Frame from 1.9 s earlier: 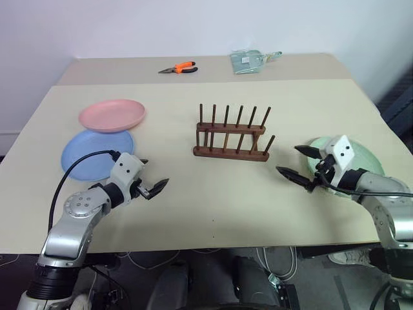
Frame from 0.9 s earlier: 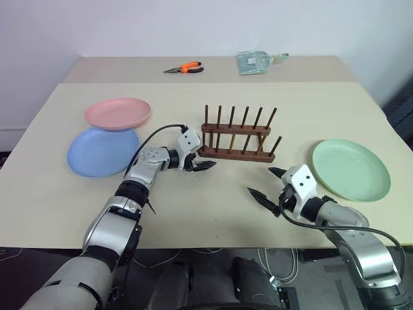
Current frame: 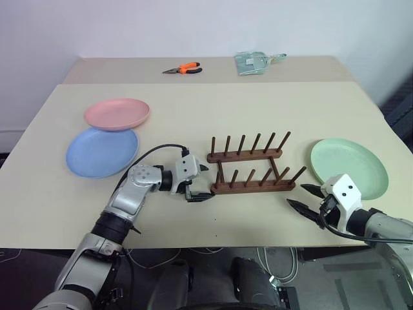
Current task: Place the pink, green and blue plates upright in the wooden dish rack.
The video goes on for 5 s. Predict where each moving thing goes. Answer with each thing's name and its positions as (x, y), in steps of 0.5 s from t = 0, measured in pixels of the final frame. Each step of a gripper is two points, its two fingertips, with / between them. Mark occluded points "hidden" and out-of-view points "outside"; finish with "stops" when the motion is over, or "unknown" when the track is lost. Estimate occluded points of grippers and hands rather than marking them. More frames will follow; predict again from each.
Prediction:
wooden dish rack: (252, 167) (252, 165) (249, 147) (249, 141) stops
pink plate: (117, 114) (117, 114) (117, 114) (117, 114) (118, 111) (163, 53) (242, 58) (265, 69) (281, 76) (288, 91) (290, 114)
left gripper: (215, 195)/(209, 169) (229, 204)/(226, 198) (205, 168)/(192, 160) (142, 135)/(129, 124) (109, 124)/(104, 119) (141, 83)/(138, 84) (201, 81)/(198, 81) (211, 109)/(206, 105) (213, 150)/(203, 138) (216, 175)/(204, 158) (222, 182)/(210, 163)
right gripper: (286, 199)/(300, 185) (273, 189)/(276, 187) (253, 184)/(265, 169) (236, 183)/(252, 161) (229, 180)/(244, 157) (232, 155)/(249, 124) (235, 127)/(241, 108) (254, 108)/(254, 103) (280, 91)/(282, 89) (294, 86)/(297, 86) (301, 107)/(308, 104)

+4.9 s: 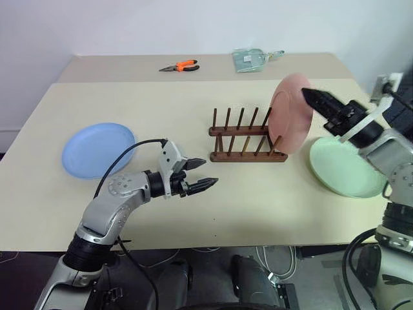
green plate: (349, 169) (349, 169) (354, 163) (303, 81) (260, 59) (257, 104) (259, 118) (259, 118) stops
blue plate: (101, 151) (101, 151) (101, 151) (101, 151) (101, 151) (101, 151) (101, 151) (100, 150) (140, 115) (178, 91) (189, 58)
left gripper: (219, 180)/(206, 161) (234, 192)/(224, 171) (239, 196)/(230, 174) (216, 179)/(204, 160) (196, 166)/(182, 150) (194, 163)/(176, 145) (112, 159)/(97, 142) (72, 161)/(65, 152) (111, 118)/(107, 118) (144, 83)/(140, 84) (120, 79)/(100, 80)
right gripper: (301, 89)/(305, 88) (302, 179)/(320, 165) (323, 178)/(328, 168) (292, 74)/(297, 70) (259, 39)/(263, 39) (262, 61)/(280, 59) (232, 88)/(256, 61) (199, 117)/(220, 75) (189, 143)/(201, 102) (187, 143)/(188, 123) (183, 104)/(190, 98)

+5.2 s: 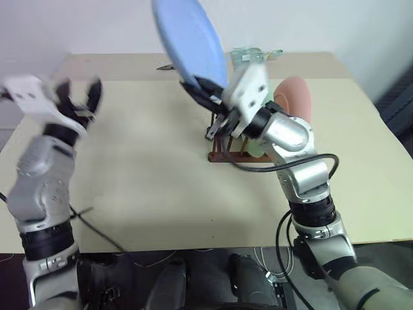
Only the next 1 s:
blue plate: (190, 37) (218, 84) (223, 113)
left gripper: (99, 79)/(67, 80) (169, 154)/(148, 144) (190, 168)/(171, 155)
right gripper: (181, 82)/(194, 76) (211, 88)/(216, 87) (213, 86)/(228, 81)

